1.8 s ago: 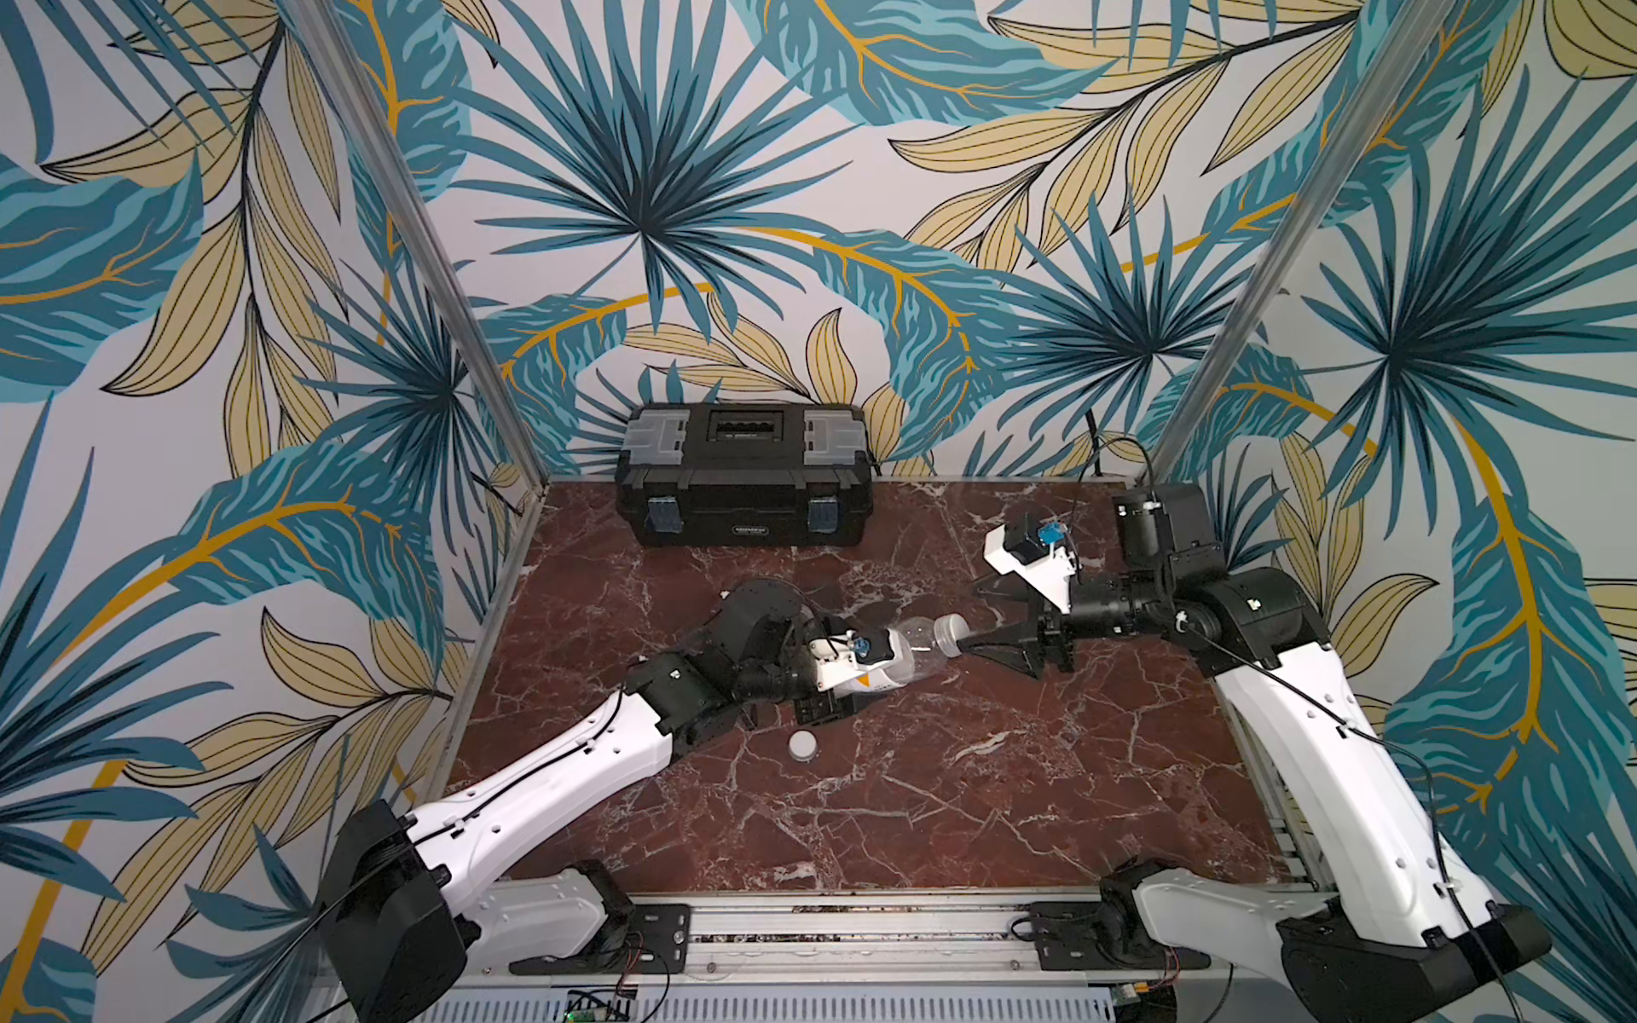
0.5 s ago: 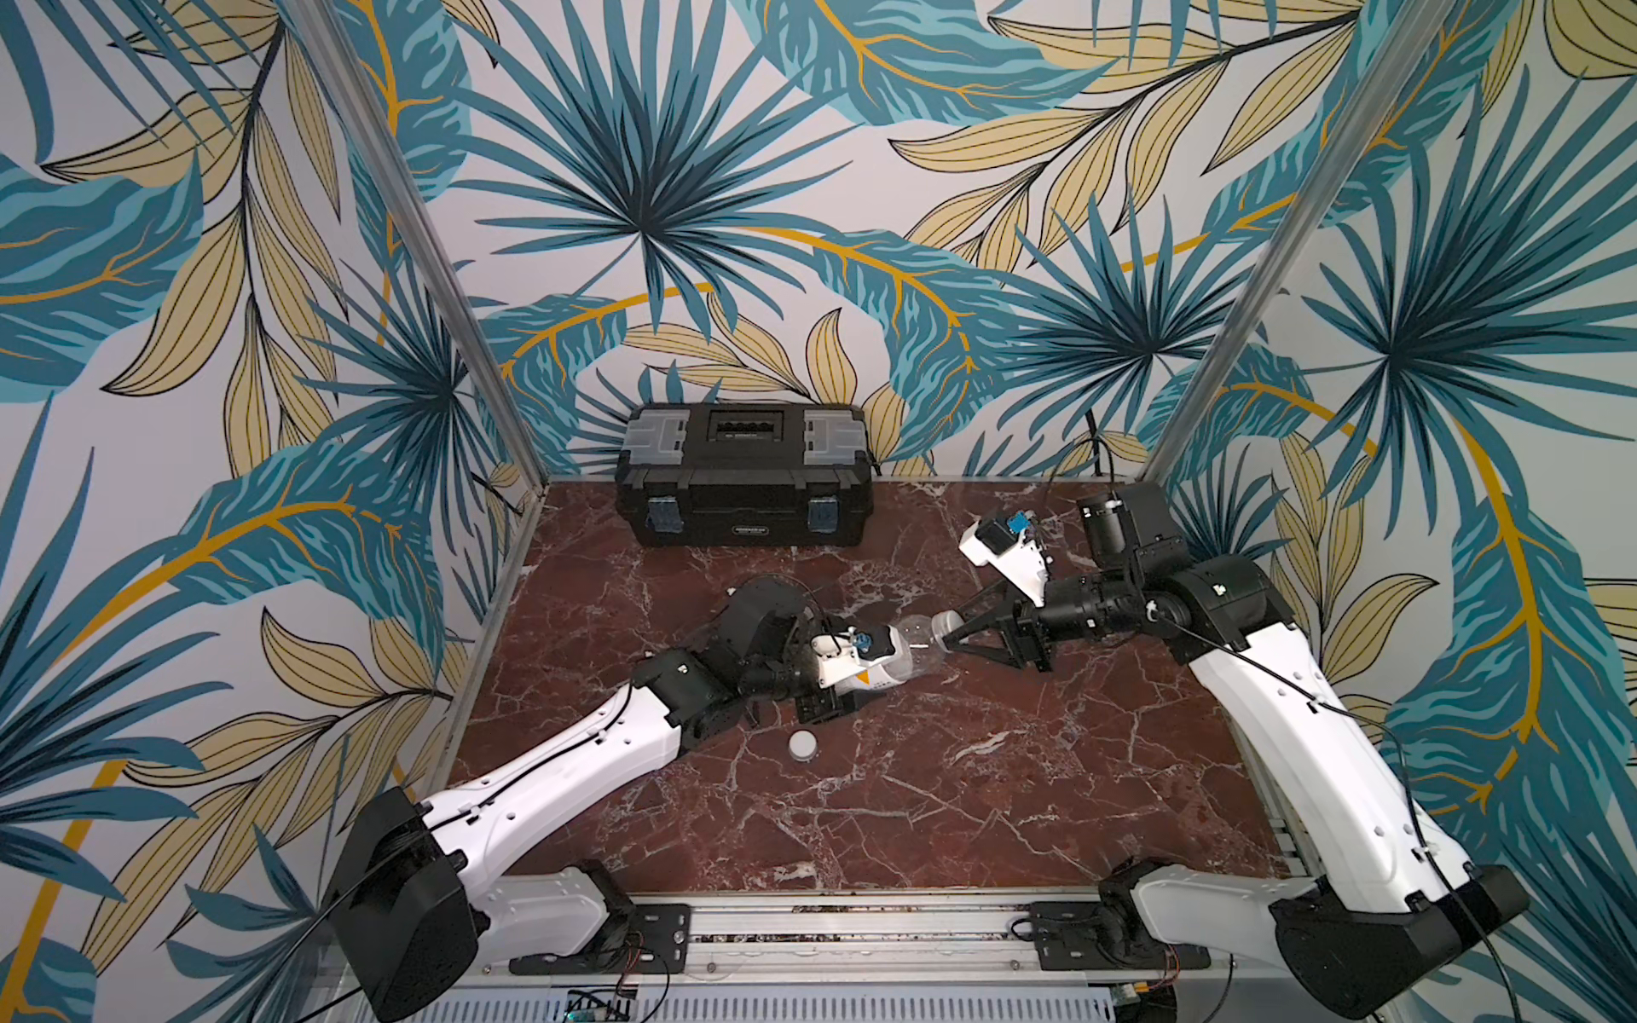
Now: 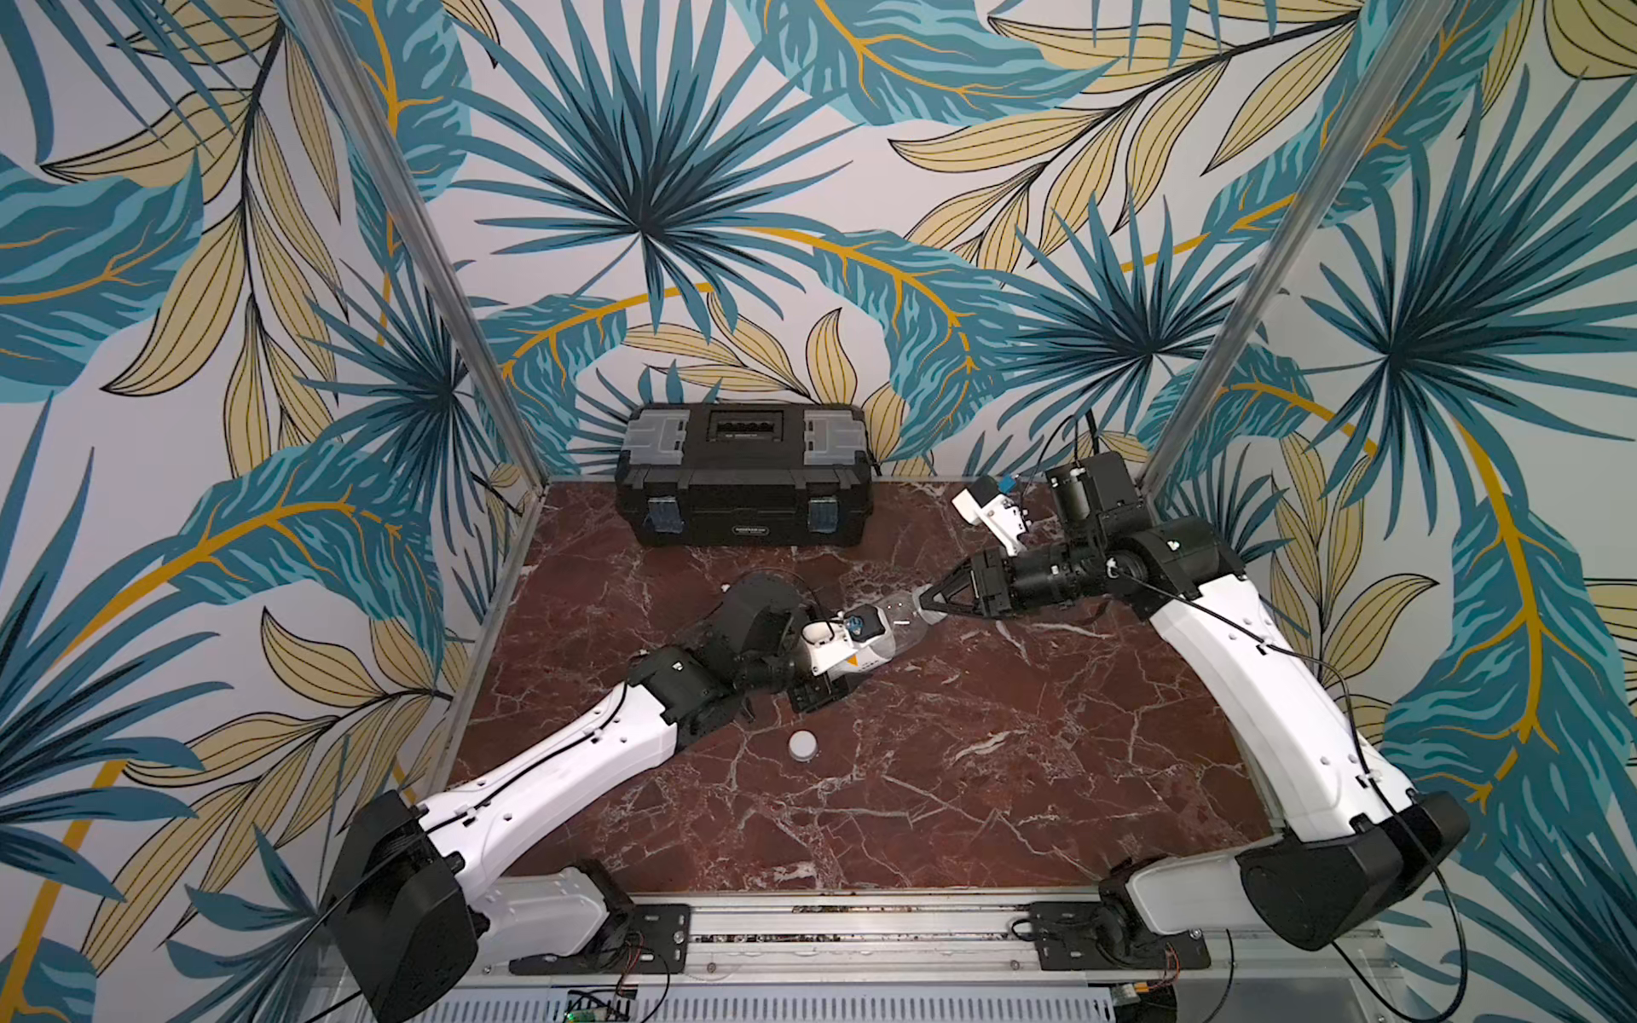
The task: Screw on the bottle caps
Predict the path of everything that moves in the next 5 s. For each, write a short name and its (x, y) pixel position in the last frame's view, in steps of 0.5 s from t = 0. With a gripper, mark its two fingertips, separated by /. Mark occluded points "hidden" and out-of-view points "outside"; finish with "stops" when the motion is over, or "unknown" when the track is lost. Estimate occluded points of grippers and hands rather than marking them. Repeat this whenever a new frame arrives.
yellow-label clear bottle: (877, 637) (875, 632) (893, 634) (890, 636) (888, 638) (885, 639) (919, 646) (953, 652) (979, 657) stops
left gripper: (844, 637)/(864, 675) (842, 634)/(862, 673) (854, 637)/(875, 678) (854, 637)/(875, 678) (854, 637)/(875, 678) (854, 637)/(875, 678) (849, 631)/(869, 664) (843, 626)/(864, 650) (837, 620)/(857, 637) (828, 614)/(849, 629) (826, 614)/(847, 629)
right gripper: (929, 591)/(923, 606) (918, 586)/(918, 604) (921, 565)/(931, 578) (922, 577)/(931, 591) (923, 589)/(931, 604) (923, 601)/(931, 616) (943, 608)/(957, 619) (962, 616)/(982, 622) (977, 621)/(1002, 624) stops

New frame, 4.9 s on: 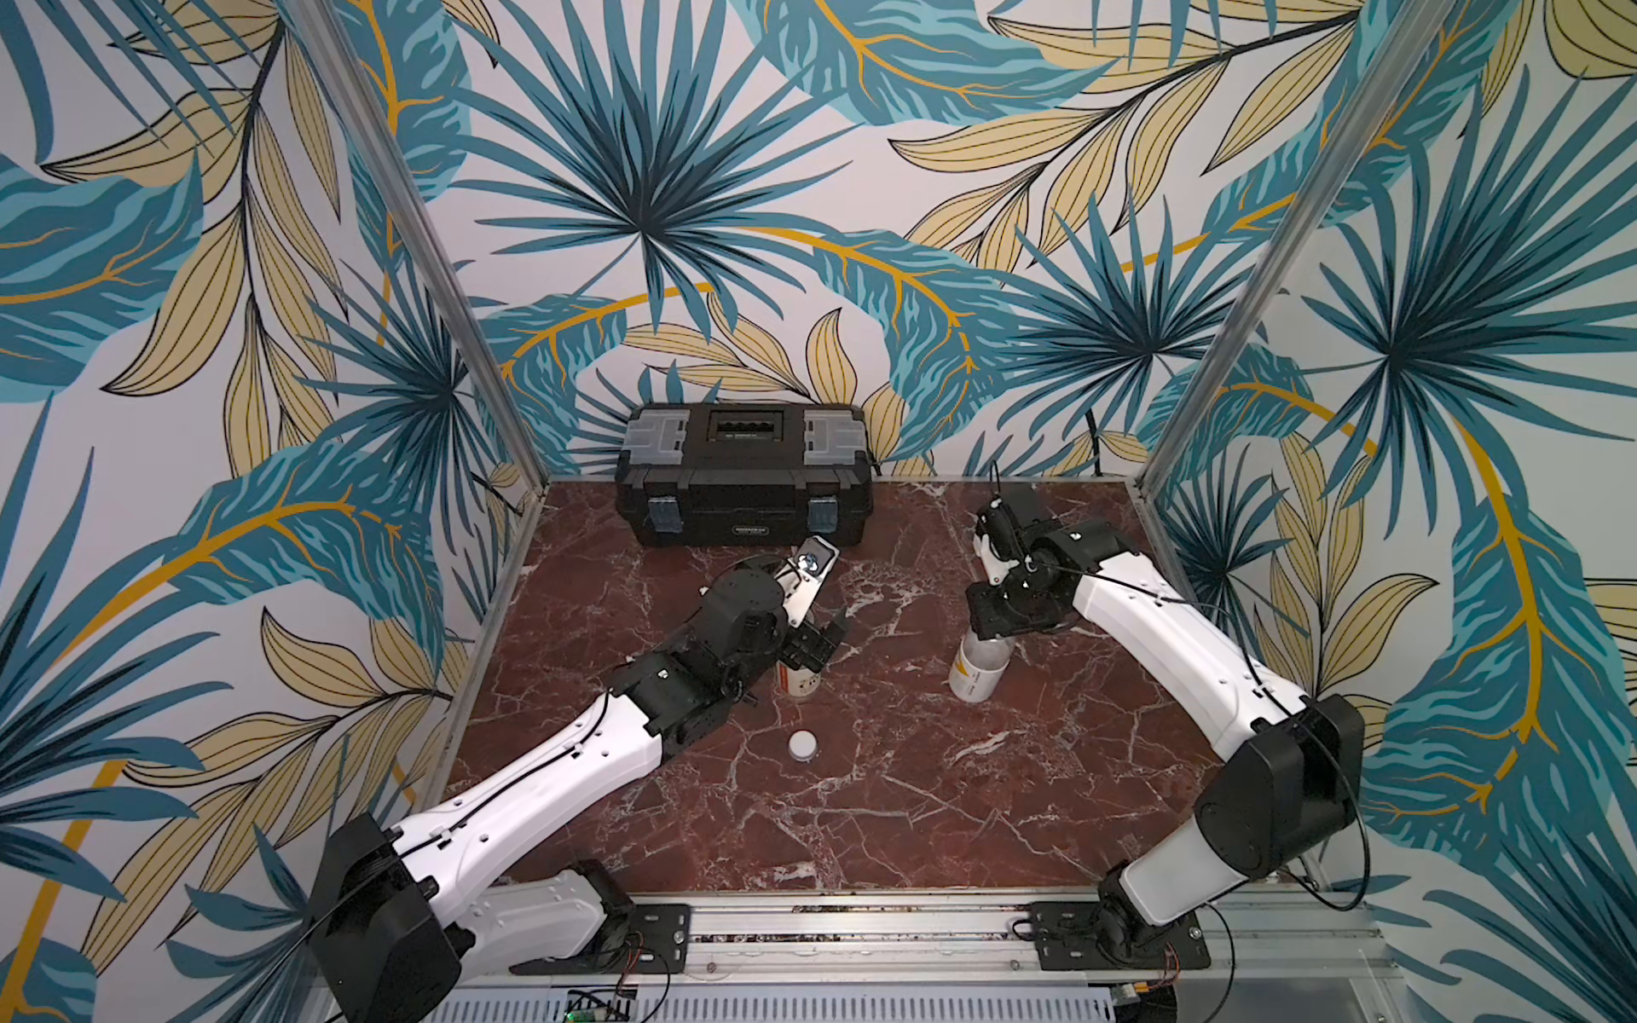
red-label clear bottle: (798, 657) (798, 657) (798, 657) (798, 657) (798, 657) (798, 657) (798, 657) (798, 657) (797, 660) (795, 662) (834, 595)
left gripper: (826, 614)/(847, 629) (826, 614)/(847, 629) (803, 603)/(826, 615) (761, 586)/(787, 592) (703, 573)/(733, 575) (680, 568)/(711, 568) (682, 570)/(711, 572) (683, 572)/(713, 575) (683, 573)/(714, 575) (683, 573)/(714, 575) (729, 592)/(762, 591)
right gripper: (977, 627)/(1008, 627) (974, 628)/(1010, 628) (971, 605)/(1002, 613) (949, 577)/(970, 595) (845, 596)/(869, 616) (792, 611)/(817, 630) (784, 624)/(811, 638) (783, 631)/(811, 641) (785, 629)/(812, 639) (788, 627)/(813, 634) (840, 561)/(861, 579)

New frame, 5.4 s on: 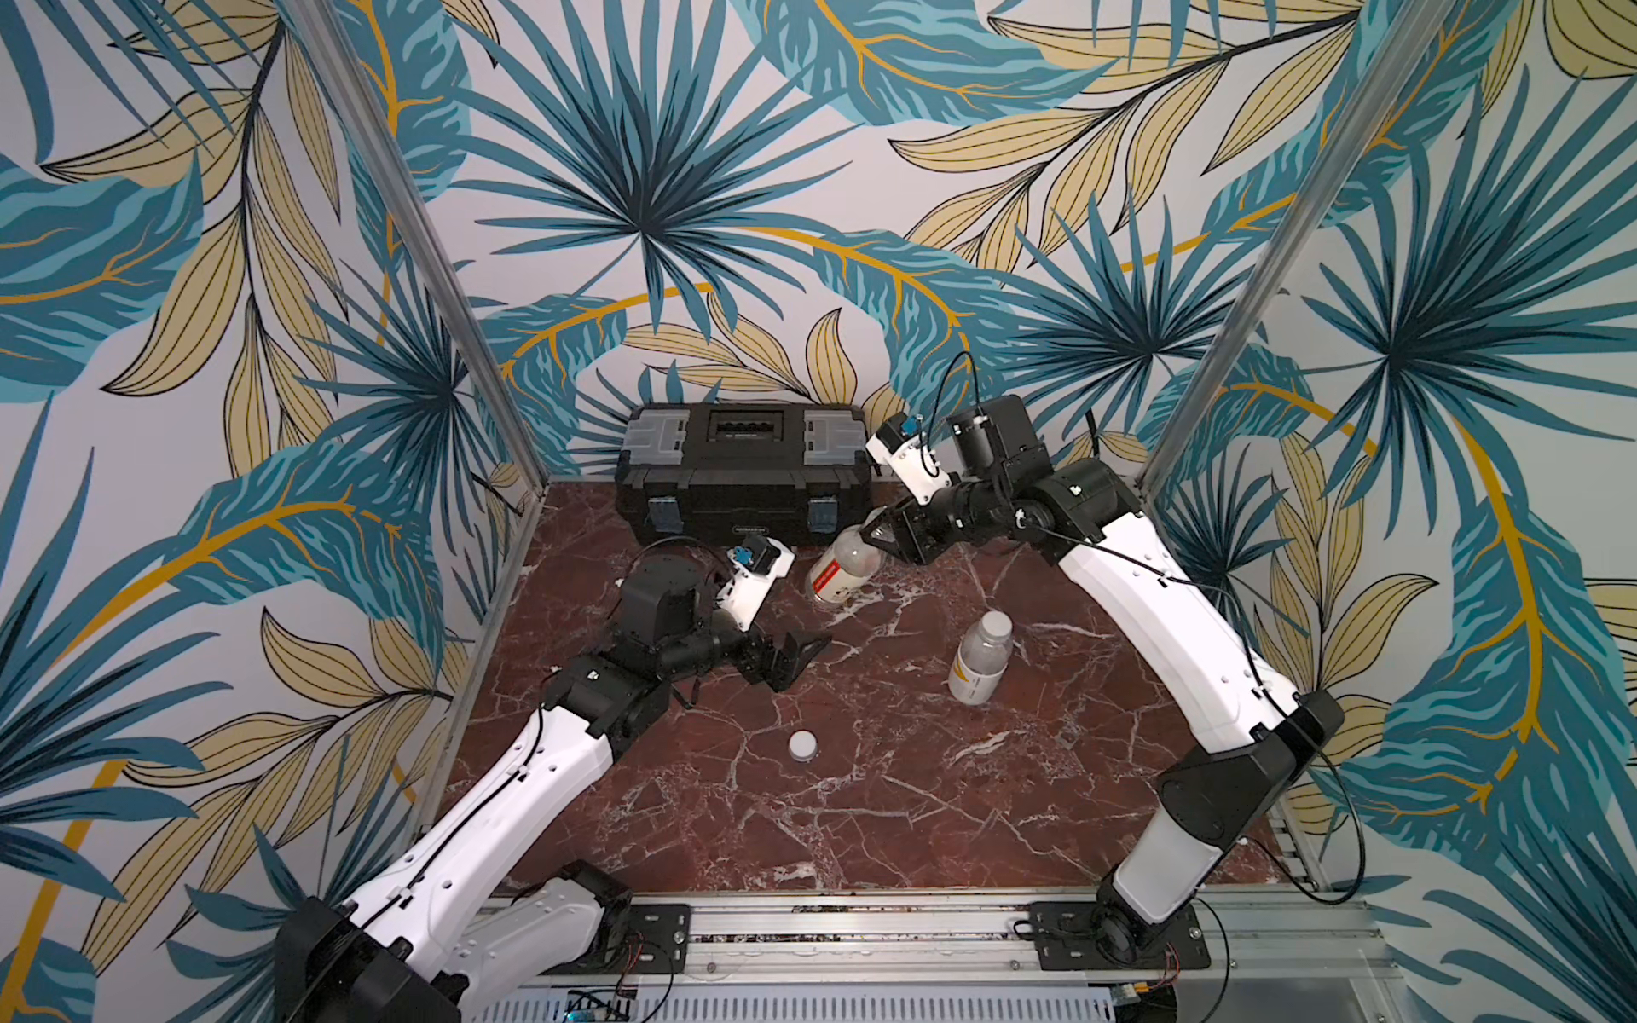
red-label clear bottle: (847, 565) (829, 600) (824, 619) (823, 619) (811, 582) (750, 532) (705, 506) (693, 504) stops
left gripper: (798, 632)/(829, 642) (802, 626)/(842, 653) (803, 627)/(852, 655) (802, 625)/(845, 653) (783, 606)/(819, 631) (729, 572)/(764, 589) (693, 556)/(732, 567) (685, 555)/(726, 565) stops
right gripper: (864, 529)/(883, 550) (863, 549)/(869, 573) (862, 565)/(859, 591) (864, 564)/(858, 590) (886, 548)/(881, 574) (857, 629)/(874, 648) (807, 722)/(836, 736) (784, 758)/(814, 772) (779, 762)/(808, 777) (776, 750)/(802, 765) (791, 728)/(815, 744)

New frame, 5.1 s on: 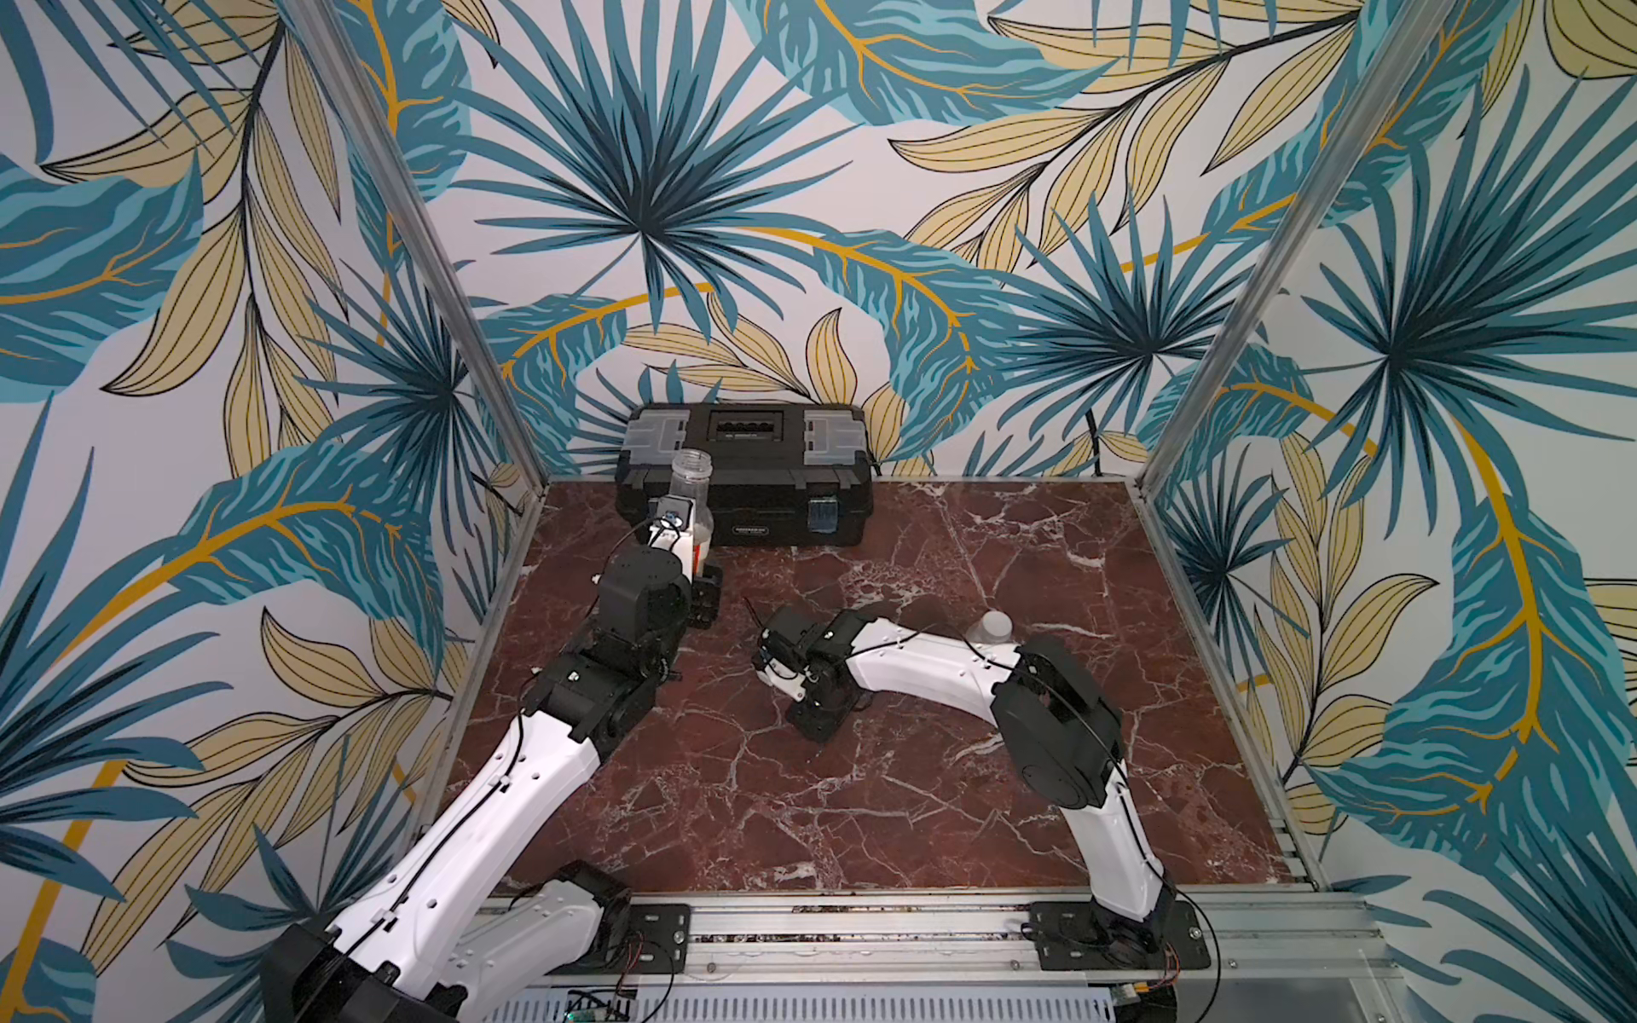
right gripper: (795, 724)/(818, 739) (839, 670)/(859, 683) (839, 675)/(859, 688) (842, 675)/(862, 688) (842, 675)/(862, 688) (842, 675)/(862, 688) (844, 675)/(864, 688) (844, 673)/(864, 685) (847, 673)/(867, 685) (848, 671)/(868, 684) (853, 661)/(872, 675)

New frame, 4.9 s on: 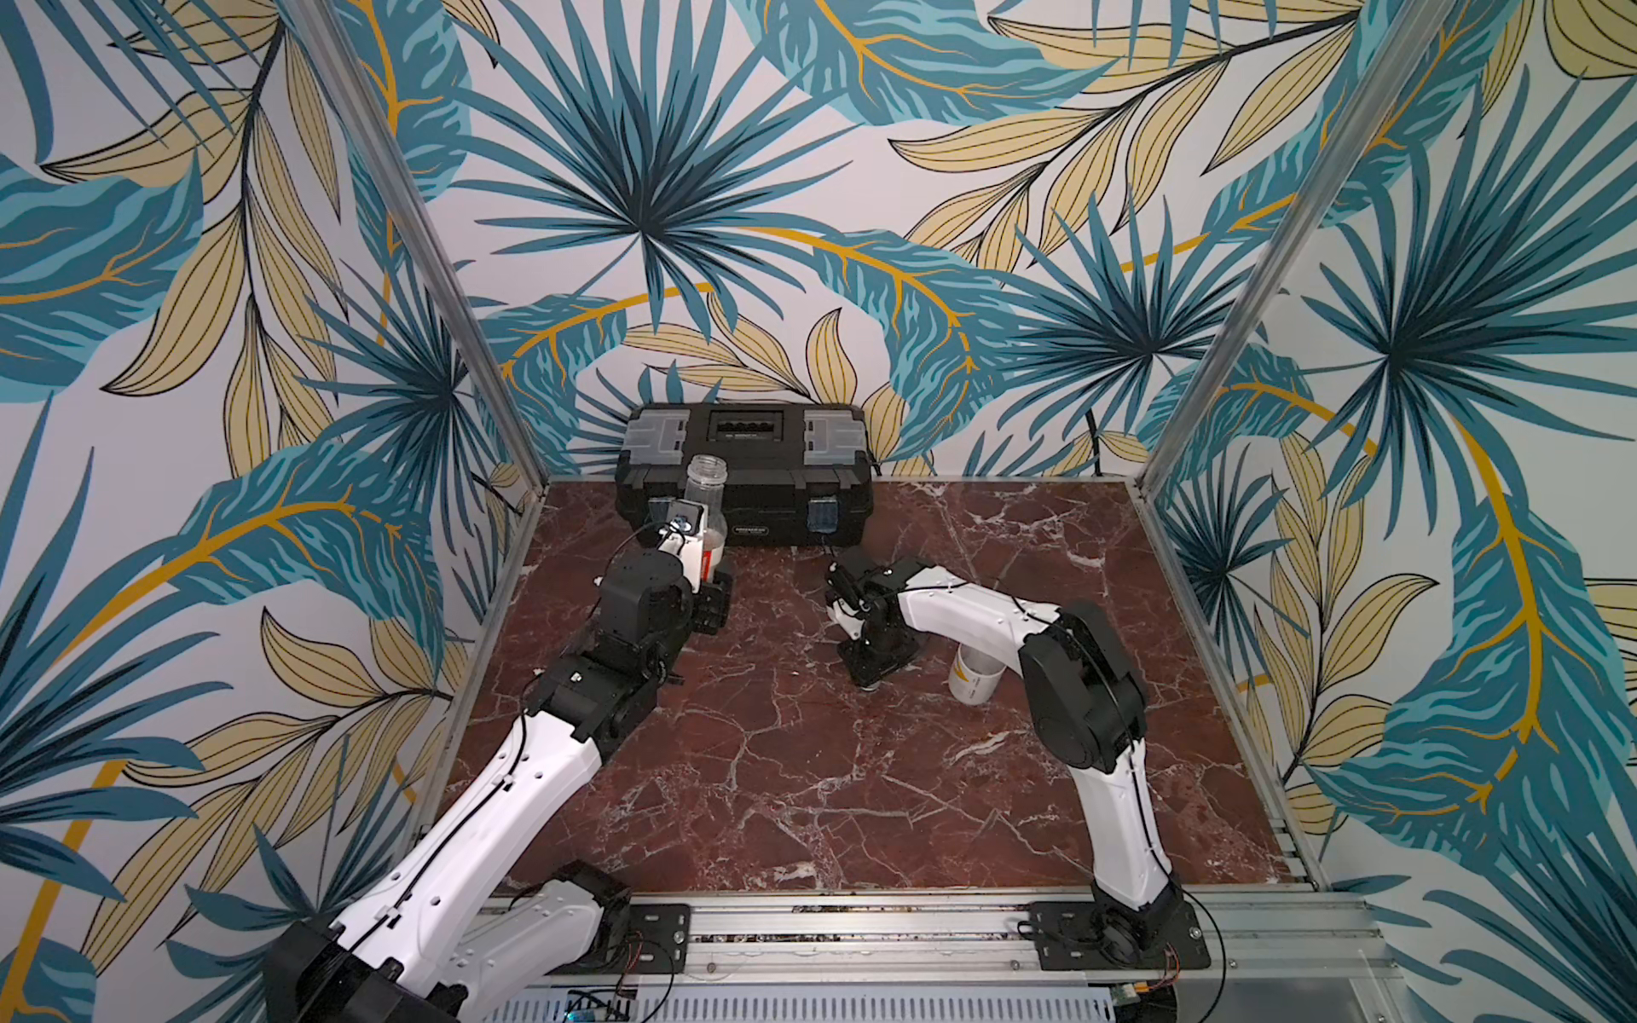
red-label clear bottle: (703, 514) (750, 550) (797, 585) (834, 614) (836, 617) (836, 619) (836, 636) (839, 665) (835, 667) stops
white bottle cap: hidden hidden hidden (899, 557) (883, 567) (875, 575) (875, 592) (880, 627) (876, 632) stops
left gripper: (691, 563)/(732, 573) (728, 586)/(765, 605) (765, 610)/(799, 637) (796, 630)/(827, 663) (798, 633)/(832, 666) (801, 637)/(834, 672) (803, 651)/(836, 689) (806, 681)/(836, 719) (800, 678)/(828, 716) (793, 674)/(818, 710) (786, 669)/(809, 705)
right gripper: (849, 670)/(870, 683) (870, 625)/(880, 642) (891, 581)/(890, 601) (905, 547)/(895, 570) (891, 557)/(881, 582) (883, 565)/(873, 590) (883, 580)/(875, 605) (885, 614)/(882, 642) (879, 618)/(879, 647) (872, 620)/(875, 650) (865, 621)/(869, 651)

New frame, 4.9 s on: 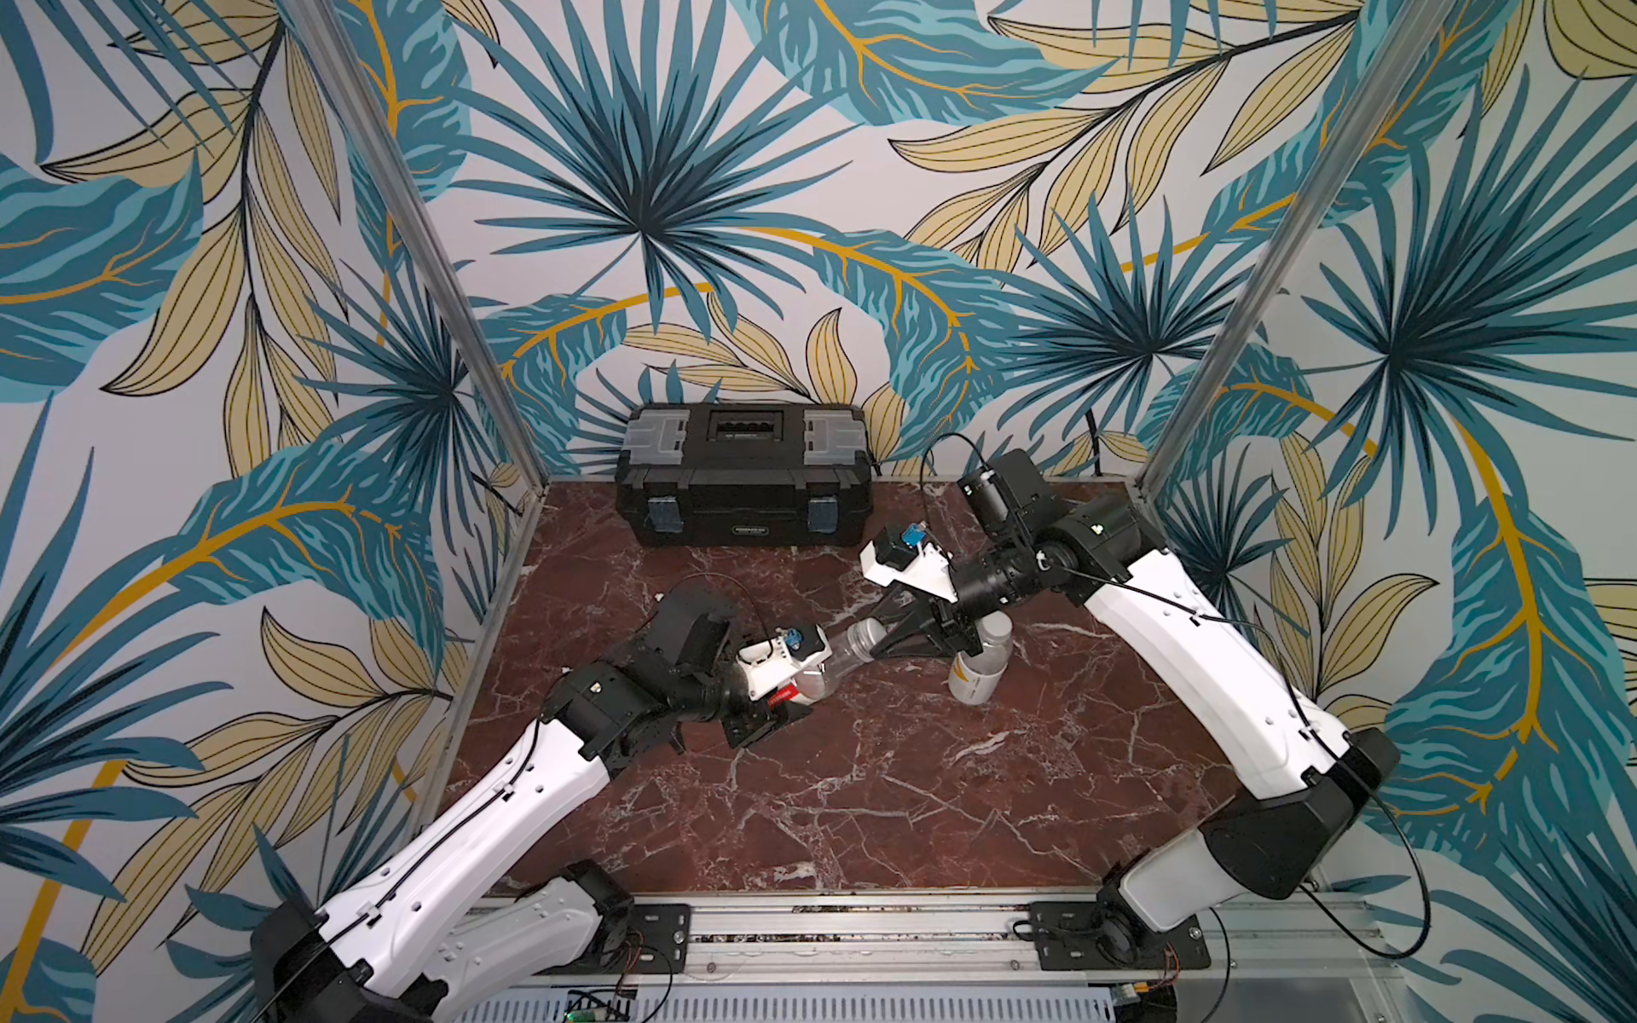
red-label clear bottle: (826, 665) (816, 658) (806, 653) (795, 647) (789, 646) (789, 646) (792, 641) (795, 637) (803, 632) stops
white bottle cap: (867, 637) (853, 632) (842, 627) (831, 620) (823, 619) (823, 620) (824, 616) (821, 611) (829, 609) (834, 598) (839, 592)
left gripper: (788, 670)/(811, 706) (779, 665)/(802, 701) (770, 659)/(793, 695) (759, 657)/(782, 690) (754, 657)/(778, 688) (756, 657)/(781, 686) (759, 656)/(784, 684) (762, 652)/(788, 680) (770, 650)/(795, 678) (775, 644)/(802, 671) (779, 642)/(808, 668)
right gripper: (867, 621)/(872, 652) (857, 618)/(857, 645) (845, 615)/(842, 639) (828, 609)/(834, 627) (817, 608)/(831, 626) (815, 607)/(833, 626) (816, 603)/(834, 621) (816, 598)/(834, 616) (824, 596)/(842, 614) (846, 584)/(861, 600) (868, 570)/(885, 584)

